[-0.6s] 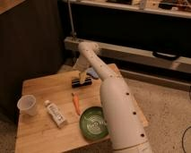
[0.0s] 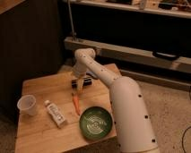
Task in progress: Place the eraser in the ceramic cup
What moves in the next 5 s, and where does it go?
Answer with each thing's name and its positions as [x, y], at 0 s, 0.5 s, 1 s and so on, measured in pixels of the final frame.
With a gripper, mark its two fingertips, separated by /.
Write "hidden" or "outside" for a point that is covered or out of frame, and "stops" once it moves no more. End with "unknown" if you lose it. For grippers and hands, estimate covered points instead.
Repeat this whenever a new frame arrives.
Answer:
black eraser with white stripes: [82, 82] [82, 82] [82, 82] [79, 83] [73, 82] [61, 85] [48, 88] [45, 89] [40, 88] [34, 87] [27, 93]
robot's right gripper: [78, 91]/[71, 77] [79, 91]/[74, 78] [79, 90]/[76, 81] [77, 89]/[74, 81] [68, 85]/[67, 83] [58, 85]/[58, 85] [42, 90]/[41, 89] [42, 90]/[41, 89] [34, 88]/[33, 87] [31, 88]/[30, 87] [21, 96]/[20, 95]

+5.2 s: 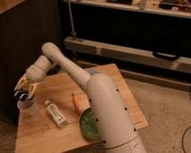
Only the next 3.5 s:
black eraser with white stripes: [24, 96] [22, 98] [20, 100] [19, 101] [22, 100] [23, 101] stops
robot's right gripper: [17, 98]/[16, 97] [6, 105]/[5, 104] [6, 105]/[5, 105] [10, 105]/[9, 104] [16, 101]/[15, 100] [21, 105]/[11, 100] [30, 107]/[7, 95] [30, 107]/[7, 95]

